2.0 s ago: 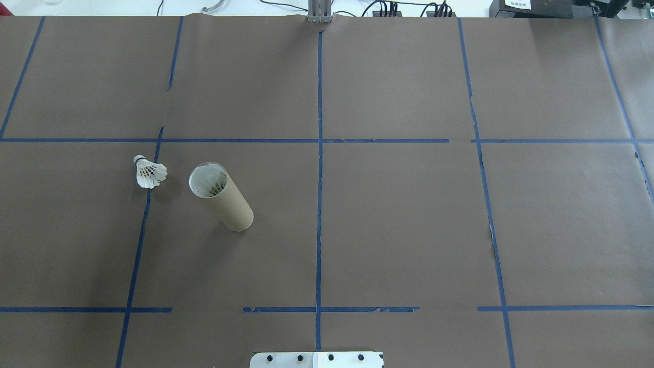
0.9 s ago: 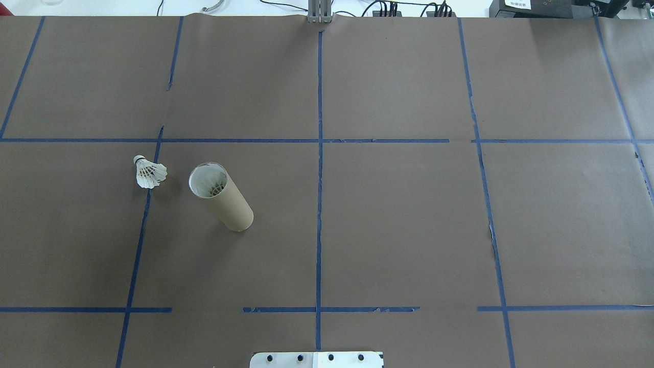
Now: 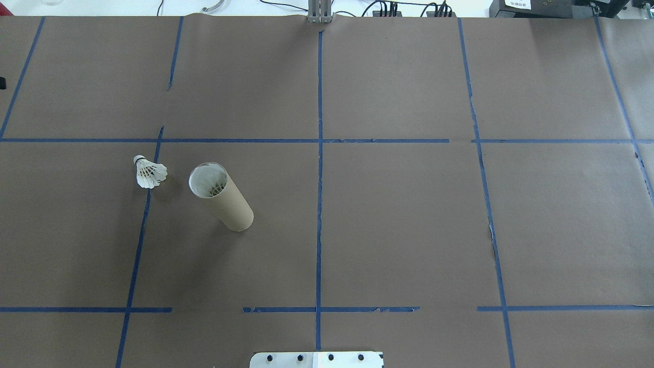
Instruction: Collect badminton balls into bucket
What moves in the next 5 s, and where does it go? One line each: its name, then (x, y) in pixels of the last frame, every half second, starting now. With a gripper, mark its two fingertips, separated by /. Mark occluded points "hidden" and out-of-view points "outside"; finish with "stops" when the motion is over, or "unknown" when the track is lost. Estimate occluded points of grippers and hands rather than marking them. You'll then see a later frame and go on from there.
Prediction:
white badminton shuttlecock: (149, 172) (149, 172) (149, 172) (149, 172) (149, 172) (149, 172) (150, 172) (152, 169) (150, 161) (141, 155) (133, 157)
black two-finger gripper: (6, 85)/(0, 106) (73, 98)/(42, 126) (119, 116)/(98, 155) (155, 129)/(142, 171) (162, 143)/(155, 188) (153, 157)/(148, 179) (150, 165)/(149, 172) (151, 163)/(150, 169) (150, 154)/(148, 160) (145, 147)/(142, 152) (141, 148)/(138, 153)

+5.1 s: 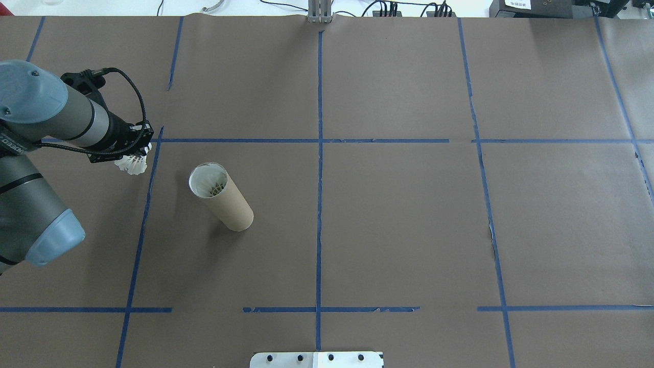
white badminton shuttlecock: (132, 158) (119, 164) (118, 163) (127, 156) (139, 147) (153, 147) (170, 150) (185, 161) (192, 165) (193, 169) (194, 172)
black two-finger gripper: (141, 149)/(137, 154) (132, 156)/(127, 162) (130, 155)/(126, 160) (139, 145)/(135, 151) (153, 133)/(149, 138) (166, 128)/(162, 134) (183, 130)/(179, 136) (195, 140)/(191, 146) (201, 145)/(196, 152) (202, 149)/(197, 155) (204, 152)/(199, 158)

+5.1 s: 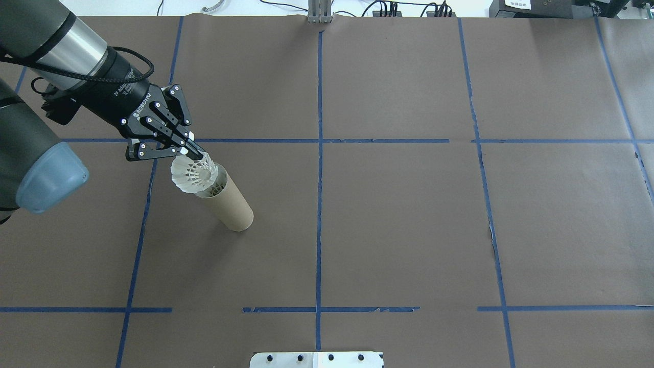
white badminton shuttlecock: (194, 173) (200, 172) (207, 179) stops
black two-finger gripper: (204, 152)/(199, 158) (209, 151)/(203, 160) (214, 138)/(197, 169) (205, 123)/(171, 172) (160, 107)/(120, 150) (96, 110)/(57, 139) (32, 122)/(0, 142) outside outside outside outside

